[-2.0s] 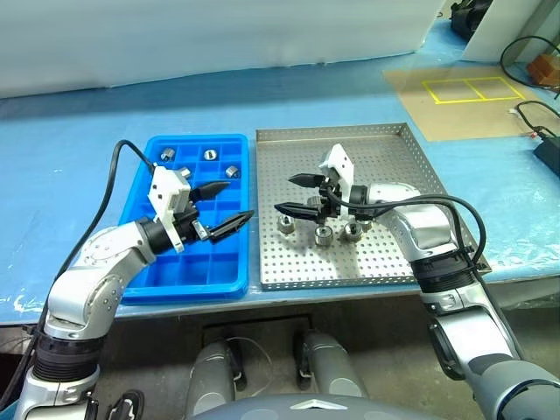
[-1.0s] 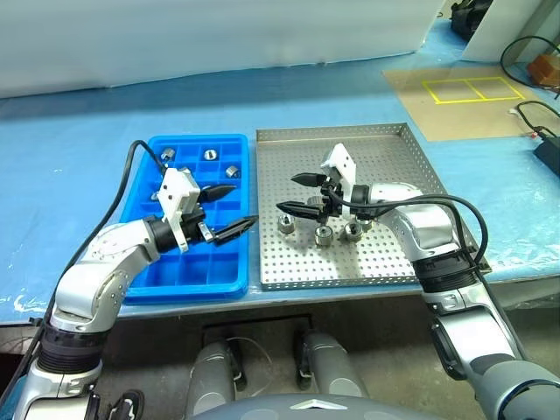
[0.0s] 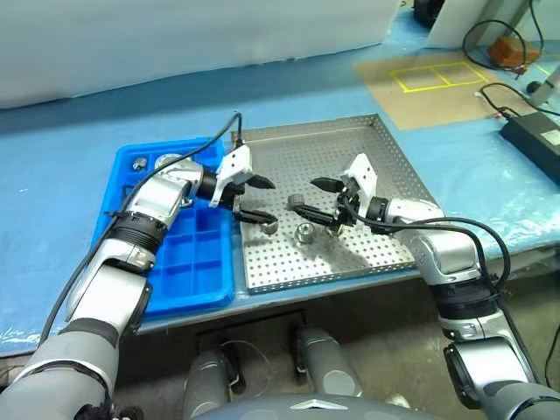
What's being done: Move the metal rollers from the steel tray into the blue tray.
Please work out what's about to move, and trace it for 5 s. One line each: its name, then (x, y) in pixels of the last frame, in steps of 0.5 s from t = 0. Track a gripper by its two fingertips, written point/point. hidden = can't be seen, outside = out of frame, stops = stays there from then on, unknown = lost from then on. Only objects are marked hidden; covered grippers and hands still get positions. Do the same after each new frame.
metal roller: (269, 225) (248, 229) (244, 232) (236, 228) (213, 186) (143, 196) (136, 239) (136, 240) (154, 237) (153, 238) hidden
metal roller: (296, 202) (275, 202) (270, 203) (267, 204) (270, 202) hidden hidden hidden hidden (325, 207) (297, 203)
metal roller: (305, 233) (287, 231) (282, 232) (280, 232) (283, 231) (308, 233) (329, 237) (333, 239) (335, 239) (333, 239) (306, 233)
metal roller: (333, 226) (312, 222) (307, 222) (305, 222) (310, 221) (336, 227) (358, 234) (362, 236) (364, 238) (363, 236) (334, 226)
metal roller: hidden (321, 208) (316, 208) (313, 208) hidden (346, 216) hidden hidden hidden (374, 225) (344, 214)
metal roller: hidden (324, 196) (318, 197) (315, 197) (318, 196) hidden hidden hidden hidden (378, 213) (347, 203)
left gripper: (276, 186)/(278, 220) (260, 214)/(255, 248) (253, 224)/(248, 249) (252, 225)/(248, 243) (223, 177)/(227, 199) (143, 185)/(159, 192) (133, 230)/(151, 230) (133, 231)/(150, 232) (132, 216)/(166, 217) (205, 166)/(233, 190) (261, 175)/(274, 205)
right gripper: (310, 181)/(292, 207) (313, 183)/(293, 208) (312, 183)/(290, 207) (306, 179)/(285, 202) (291, 167)/(272, 191) (263, 166)/(248, 194) (257, 173)/(247, 204) (254, 176)/(246, 207) (255, 177)/(247, 207) (290, 157)/(275, 185) (330, 175)/(310, 201)

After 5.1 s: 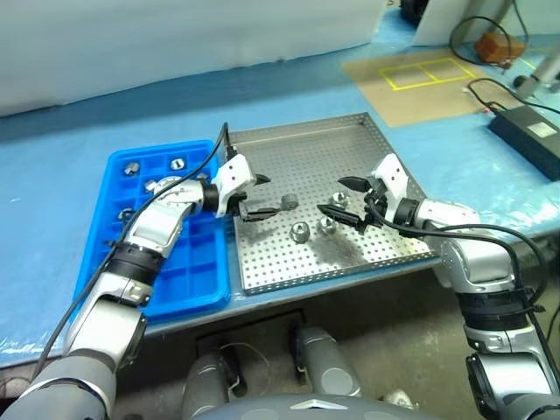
metal roller: (290, 202) (263, 202) (261, 203) (261, 202) (258, 199) (232, 195) (178, 200) (148, 215) (166, 193) (184, 207) (189, 208)
metal roller: (300, 232) (276, 232) (276, 232) (275, 231) (274, 229) (279, 229) (296, 230) (333, 235) stops
metal roller: (327, 224) (302, 220) (301, 220) (301, 220) (300, 217) (304, 218) (323, 222) (362, 233) stops
metal roller: (336, 212) (309, 208) (308, 207) (308, 207) (307, 205) (308, 206) hidden hidden hidden hidden hidden
metal roller: (339, 200) (310, 194) (310, 194) (308, 194) (308, 192) (309, 192) hidden hidden hidden hidden hidden
left gripper: (270, 180)/(280, 210) (275, 179)/(285, 208) (260, 186)/(268, 214) (260, 192)/(269, 215) (259, 191)/(264, 209) (230, 188)/(239, 205) (170, 192)/(189, 207) (141, 209)/(161, 218) (159, 188)/(177, 196) (175, 202)/(193, 209) (182, 191)/(206, 199)
right gripper: (338, 180)/(317, 207) (342, 178)/(320, 202) (338, 177)/(316, 203) (334, 176)/(311, 201) (327, 176)/(306, 201) (308, 174)/(289, 201) (273, 174)/(260, 204) (248, 178)/(242, 212) (248, 180)/(242, 215) (257, 180)/(248, 213) (259, 179)/(250, 212)

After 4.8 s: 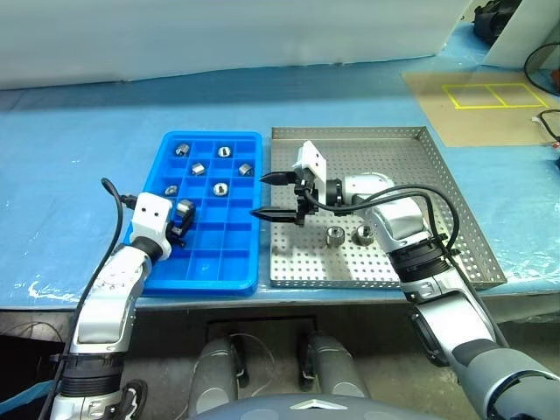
metal roller: hidden hidden hidden (90, 288) (85, 296) (80, 301) (77, 303) hidden hidden hidden hidden
metal roller: (185, 208) (194, 208) hidden (126, 244) (120, 250) (115, 254) (111, 256) hidden (169, 220) (180, 215) (192, 210)
metal roller: (335, 236) (333, 236) (321, 233) (288, 229) (277, 230) (264, 218) (248, 199) (207, 207) (164, 244) (160, 251) (156, 257)
metal roller: (364, 234) (362, 233) (350, 229) (315, 221) (302, 220) (297, 219) (296, 219) (313, 221) (343, 227) (353, 231) (363, 235)
metal roller: hidden hidden (358, 219) (323, 209) (310, 206) (305, 205) (302, 205) (321, 208) (351, 214) hidden hidden
metal roller: hidden hidden hidden (317, 193) (312, 193) (306, 193) (304, 192) (324, 196) (354, 203) hidden hidden
left gripper: (176, 203)/(194, 209) (202, 179)/(228, 190) (269, 175)/(286, 196) (294, 206)/(300, 230) (289, 218)/(293, 242) (274, 210)/(279, 231) (256, 189)/(265, 205) (212, 194)/(227, 207) (166, 228)/(188, 236) (162, 231)/(189, 241) (159, 234)/(190, 246)
right gripper: (259, 179)/(249, 213) (267, 179)/(257, 211) (308, 176)/(293, 205) (338, 185)/(318, 213) (343, 187)/(321, 214) (337, 184)/(315, 212) (326, 182)/(306, 211) (299, 173)/(285, 205) (267, 169)/(261, 203) (257, 176)/(254, 212) (248, 184)/(247, 221)

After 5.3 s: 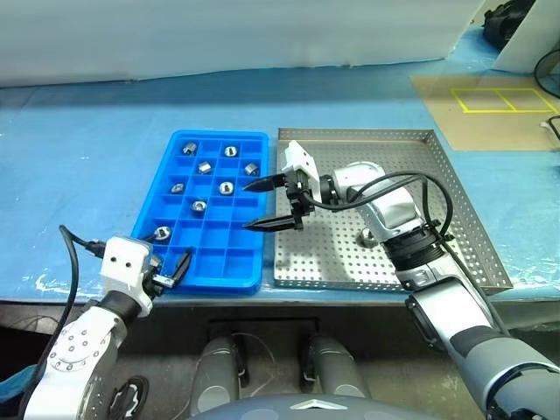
metal roller: (162, 234) (158, 235) (155, 236) hidden hidden (89, 287) (87, 290) (84, 294) (82, 297) hidden hidden
metal roller: (199, 207) (194, 208) (192, 208) (192, 208) hidden (125, 243) (123, 245) (119, 248) (117, 250) hidden hidden
metal roller: (154, 262) (153, 260) (150, 261) (151, 260) hidden (90, 315) (88, 318) (86, 323) (84, 326) hidden hidden
metal roller: (368, 237) (366, 235) (363, 234) (362, 234) (348, 227) (313, 220) (301, 216) (296, 212) (293, 208) (290, 205) (283, 203)
metal roller: hidden hidden (373, 223) (373, 223) (357, 216) (320, 207) (311, 205) (310, 204) (307, 202) (304, 200) (298, 199)
metal roller: hidden hidden hidden (379, 211) (361, 204) (323, 195) (316, 194) (318, 195) (318, 193) (316, 190) (311, 189)
left gripper: (157, 235)/(191, 249) (171, 228)/(204, 247) (133, 234)/(164, 260) (193, 185)/(221, 211) (265, 193)/(282, 219) (291, 201)/(302, 229) (293, 201)/(304, 227) (292, 199)/(303, 222) (276, 199)/(288, 226) (257, 209)/(268, 240) (256, 207)/(268, 237)
right gripper: (242, 188)/(242, 227) (252, 186)/(250, 222) (252, 185)/(250, 223) (270, 171)/(263, 204) (327, 179)/(310, 205) (342, 190)/(320, 211) (334, 191)/(312, 210) (324, 190)/(302, 207) (321, 186)/(298, 199) (320, 184)/(299, 191) (314, 184)/(293, 192)

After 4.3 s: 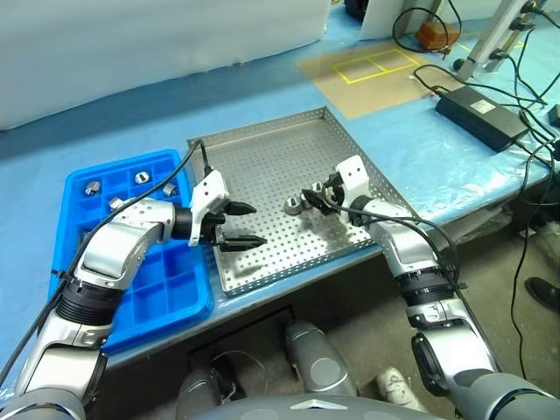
metal roller: (293, 206) (286, 204) (279, 202) (278, 228) (277, 223) (276, 206) (281, 201) (278, 200) (268, 196) stops
metal roller: (307, 200) (301, 199) (294, 199) (293, 223) (292, 217) (291, 202) (297, 201) (293, 203) (279, 206) stops
metal roller: (318, 190) (313, 189) (308, 188) (304, 210) (305, 206) (306, 193) (313, 196) (309, 201) (296, 212) stops
right gripper: (323, 184)/(302, 190) (317, 184)/(296, 192) (311, 184)/(290, 193) (304, 201)/(286, 217) (307, 198)/(285, 213) (312, 188)/(284, 202) (311, 195)/(295, 201) (316, 199)/(294, 208) (303, 209)/(291, 216) (301, 210)/(288, 218) (299, 207)/(282, 219)

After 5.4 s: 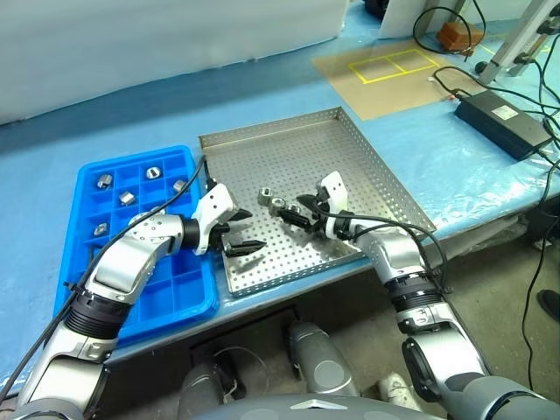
metal roller: hidden hidden (130, 241) (142, 235) (147, 231) (146, 231) (147, 230) (147, 230) (150, 228) (151, 228) hidden
metal roller: hidden hidden (95, 312) hidden (111, 295) hidden hidden hidden hidden (114, 291) hidden
metal roller: (265, 197) (266, 189) (257, 164) (246, 170) (243, 187) (242, 192) (243, 191) (246, 186) (246, 192) (244, 200) (245, 200)
metal roller: (277, 207) (276, 202) (269, 177) (262, 185) (261, 201) (261, 205) (262, 204) (263, 199) (263, 205) (261, 211) (261, 211)
metal roller: (293, 213) (290, 209) (285, 186) (283, 192) (284, 205) (283, 208) (283, 207) (284, 204) (283, 209) (282, 214) (282, 215)
left gripper: (253, 214)/(267, 243) (247, 207)/(262, 235) (221, 169)/(240, 196) (226, 156)/(243, 192) (239, 164)/(249, 205) (243, 163)/(249, 207) (247, 177)/(250, 206) (247, 173)/(252, 201) (232, 178)/(239, 197) (224, 175)/(232, 183) (231, 182)/(234, 191)
right gripper: (296, 198)/(277, 211) (292, 200)/(277, 212) (287, 179)/(272, 189) (281, 184)/(268, 198) (281, 195)/(269, 214) (279, 198)/(269, 218) (280, 198)/(270, 217) (280, 195)/(270, 214) (280, 200)/(269, 218) (279, 205)/(269, 224) (279, 205)/(269, 224)

